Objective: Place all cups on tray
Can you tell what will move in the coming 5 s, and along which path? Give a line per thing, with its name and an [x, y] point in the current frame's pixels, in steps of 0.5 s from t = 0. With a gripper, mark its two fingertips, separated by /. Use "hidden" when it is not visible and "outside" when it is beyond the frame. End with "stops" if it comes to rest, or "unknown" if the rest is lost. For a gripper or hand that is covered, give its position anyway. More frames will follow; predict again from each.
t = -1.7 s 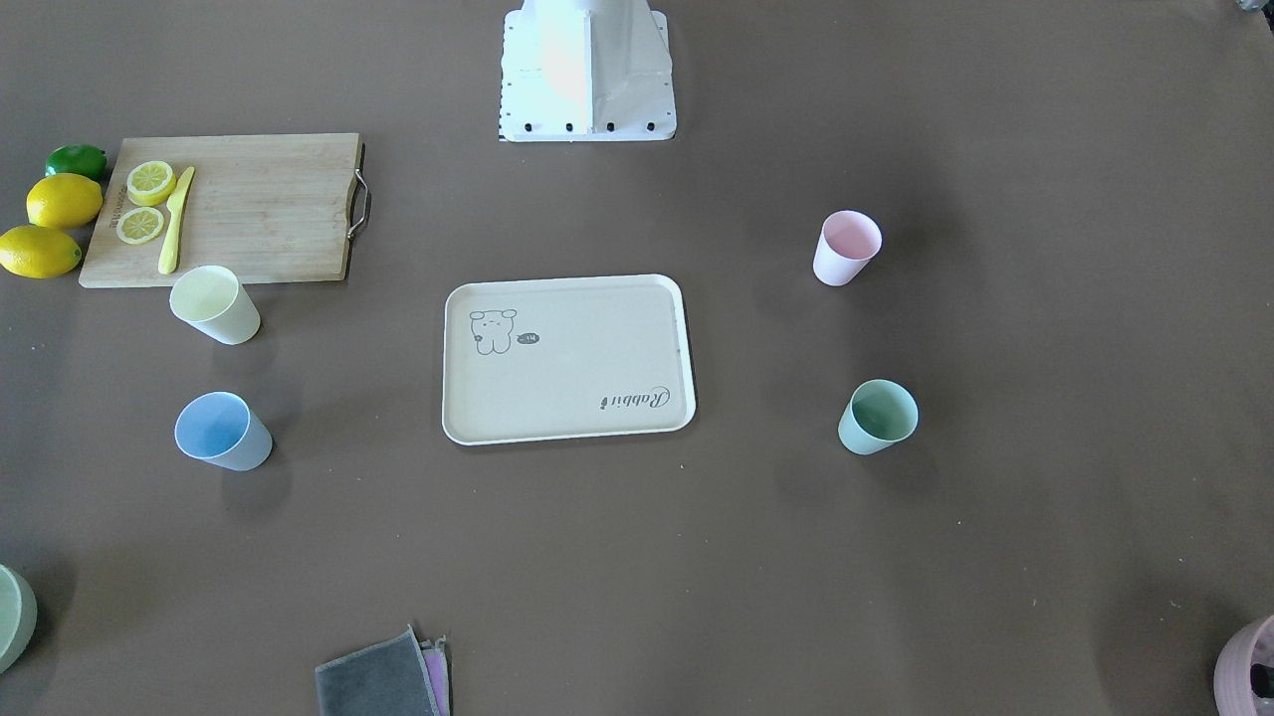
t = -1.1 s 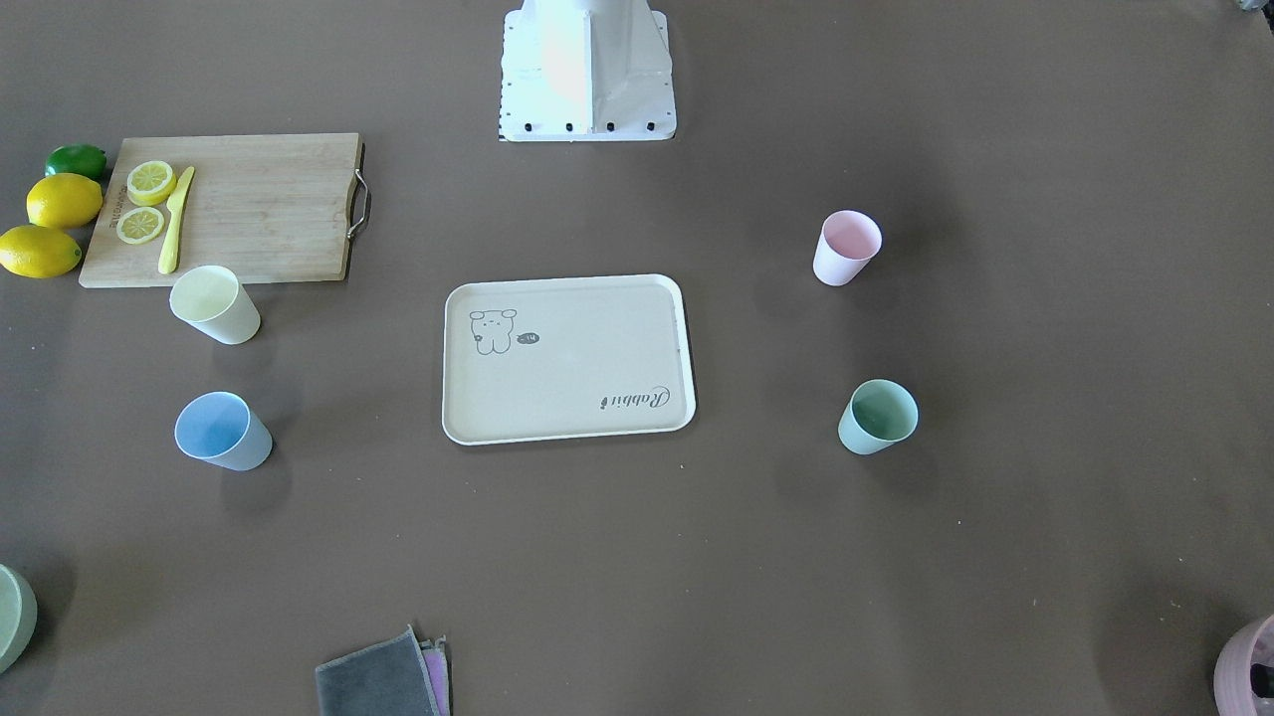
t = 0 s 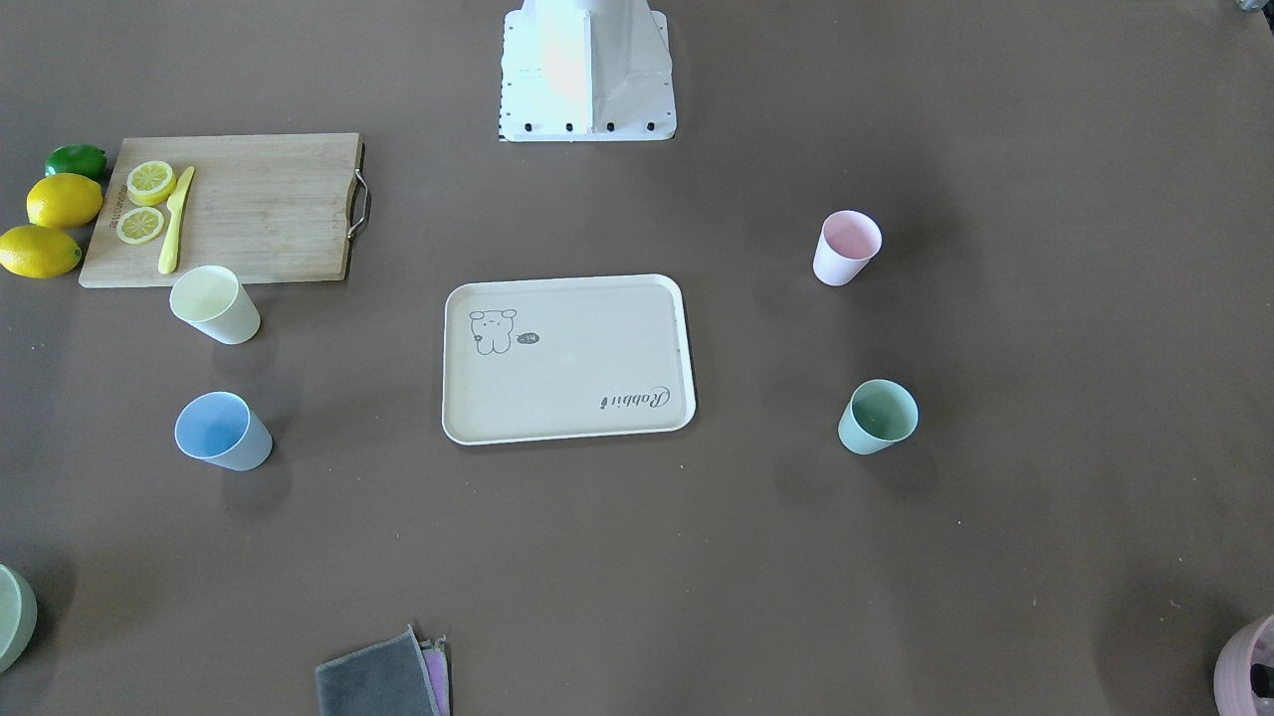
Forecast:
robot's left gripper: outside outside outside outside outside outside outside outside/[1249, 298] [1138, 348]/[1066, 330] [950, 307]/[886, 298] [893, 264]/[832, 255]

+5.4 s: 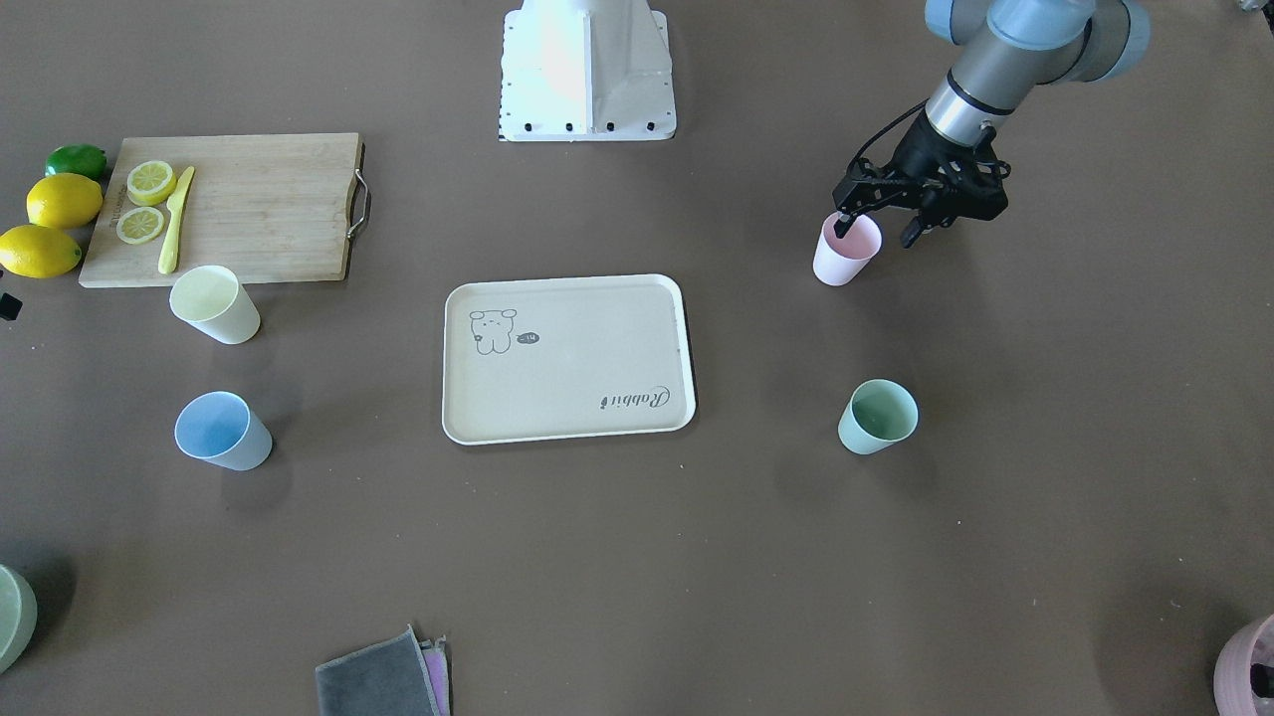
pink cup: [846, 249] [846, 249] [846, 249] [846, 249] [846, 249] [846, 249] [846, 249] [795, 258] [739, 267] [683, 277] [659, 284]
pale yellow cup: [215, 304] [215, 304] [215, 304] [215, 304] [215, 304] [215, 304] [215, 304] [242, 313] [272, 322] [301, 331] [360, 319]
robot's left gripper: [900, 246]/[839, 236] [925, 236]/[864, 225] [929, 234]/[868, 222] [929, 234]/[868, 222] [916, 234]/[856, 223] [910, 246]/[855, 236] [883, 250]/[856, 245] [839, 242]/[837, 242] [791, 245]/[789, 245] [715, 273]/[713, 273] [674, 295]/[672, 295]
robot's right gripper: [14, 313]/outside [130, 315]/[55, 327] [205, 299]/[133, 317] [214, 303]/[142, 319] [211, 304]/[139, 320] [210, 307]/[143, 322] [204, 318]/[174, 325] [202, 325]/[200, 326] [206, 327]/[203, 328] [267, 346]/[265, 346] [348, 337]/[345, 338]

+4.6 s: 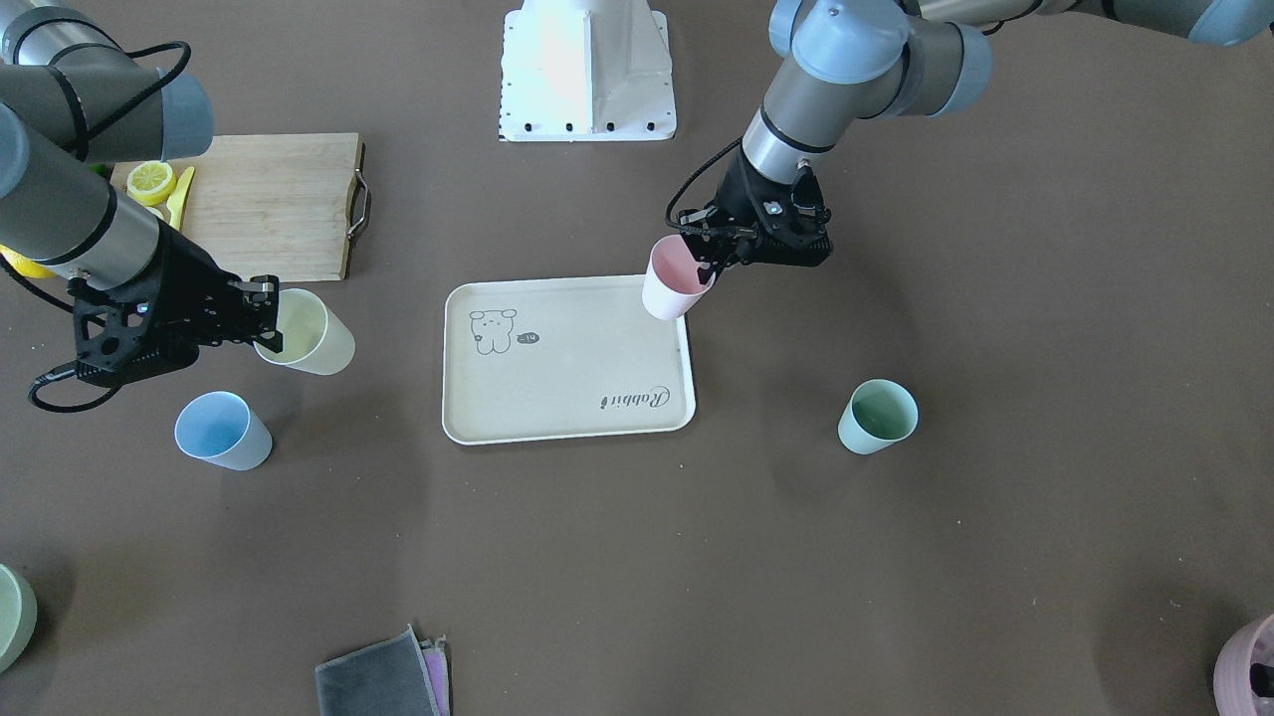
pink cup: [677, 278] [657, 285] [637, 291] stops
pale yellow cup: [305, 332] [367, 318] [429, 303] [454, 304] [470, 310] [486, 315] stops
green cup: [878, 416] [878, 416] [878, 416] [878, 416] [878, 416] [878, 416] [878, 416] [878, 416] [868, 412] [831, 397] [790, 382]
robot's left gripper: [708, 278]/[706, 278] [672, 295]/[670, 295] [663, 293]/[661, 293] [691, 295]/[653, 291] [850, 332]/[769, 318] [959, 388]/[875, 372] [981, 415]/[902, 400] [949, 418]/[876, 405] [918, 427]/[874, 419] [873, 414]/[871, 413] [804, 384]/[801, 384]
robot's right gripper: [278, 346]/[275, 347] [356, 335]/[353, 335] [411, 316]/[409, 317] [438, 313]/[436, 314] [459, 327]/[457, 328] [488, 326]/[458, 332] [482, 309]/[408, 321] [401, 324]/[323, 333] [262, 350]/[180, 361] [132, 379]/[44, 395] [115, 406]/[28, 421]

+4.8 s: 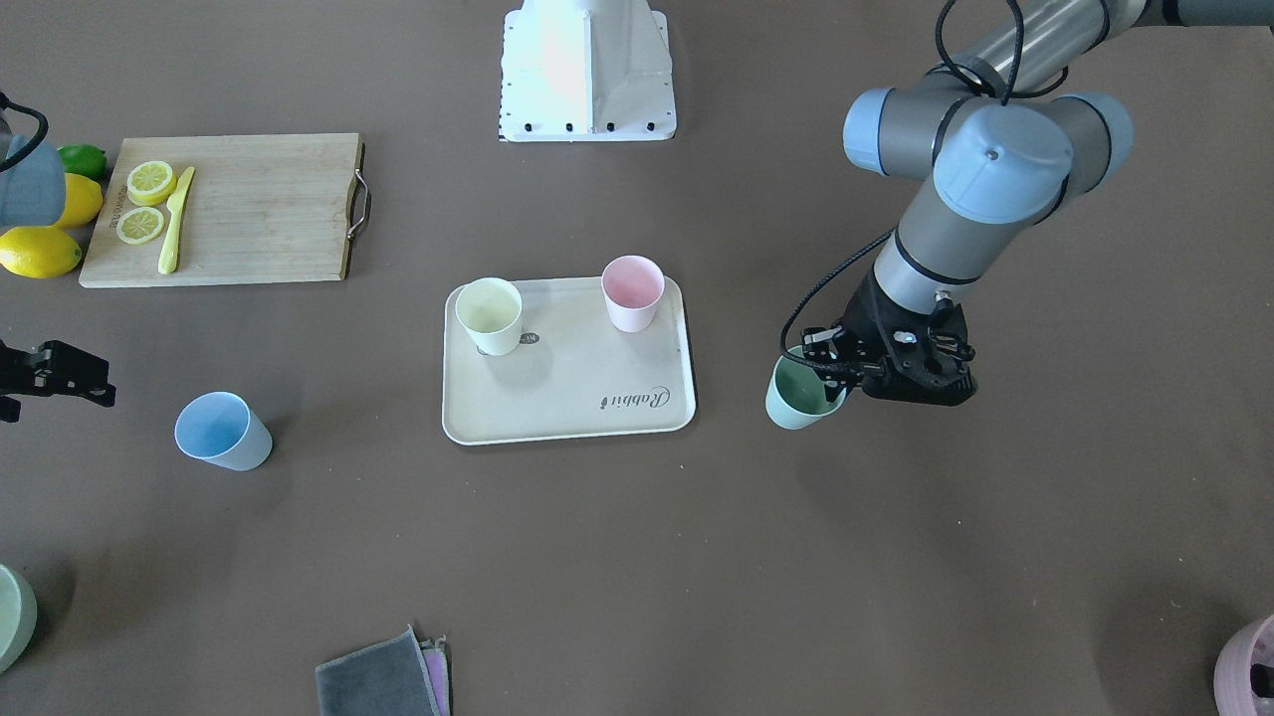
green cup: [806, 388] [757, 371] [707, 354] [675, 348] [660, 352] [645, 356] stops
blue cup: [223, 432] [223, 432] [223, 432] [229, 423] [241, 406] [256, 389] [370, 374] [457, 371] [486, 387] stops
robot's left gripper: [837, 397]/[834, 396] [756, 366]/[753, 365] [733, 357]/[730, 357] [696, 342]/[694, 342] [682, 344]/[680, 343] [681, 367]/[666, 366] [732, 379]/[667, 372] [832, 391]/[753, 379] [904, 397]/[822, 382] [947, 401]/[864, 383] [1082, 402]/[994, 382]
robot's right gripper: [111, 398]/[24, 412] [155, 419]/[71, 433] [221, 429]/[144, 441] [226, 429]/[200, 434] [204, 418]/[202, 419] [229, 399]/[226, 400] [359, 376]/[356, 377] [440, 377]/[437, 377] [471, 388]/[460, 389] [473, 392]/[402, 395] [246, 406]/[164, 413]

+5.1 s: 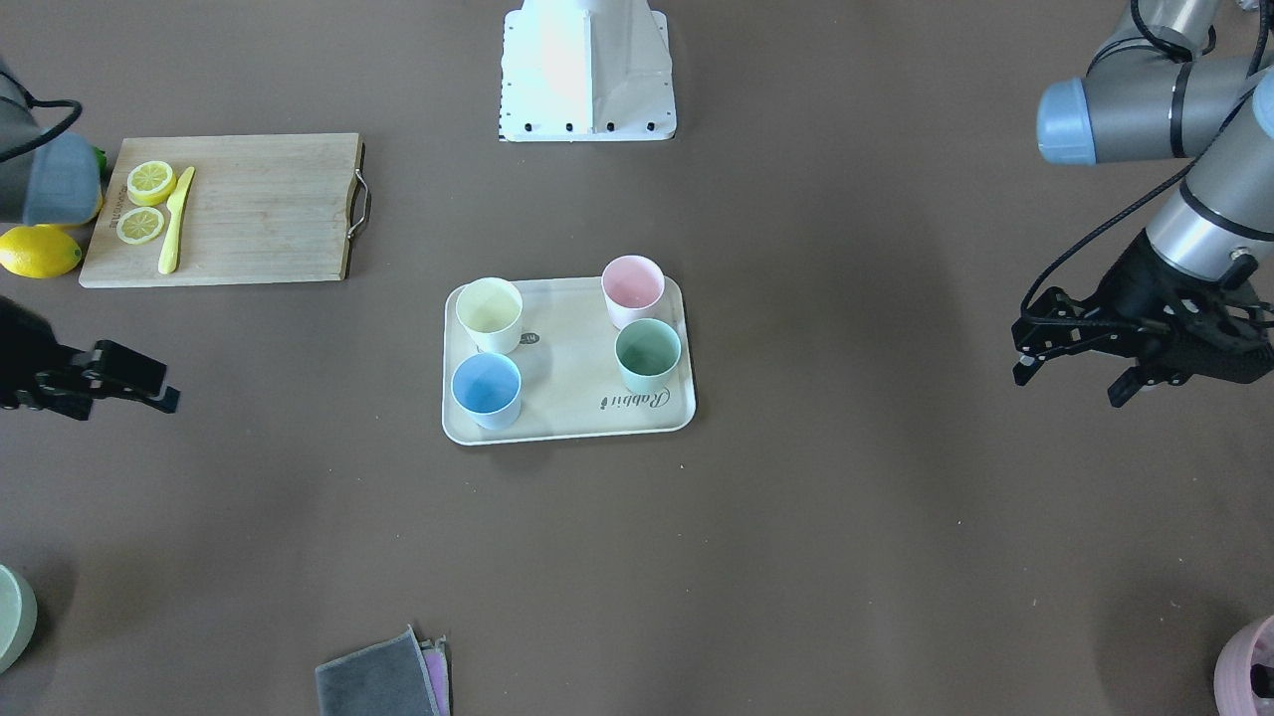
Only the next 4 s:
robot's left gripper: [1106, 400]/[1017, 380] [1179, 387]/[1094, 373] [1249, 372]/[1163, 366] [1270, 344]/[1186, 333] outside/[1255, 287] outside outside stops
robot's right gripper: [179, 404]/[98, 411] outside outside outside outside outside outside outside outside

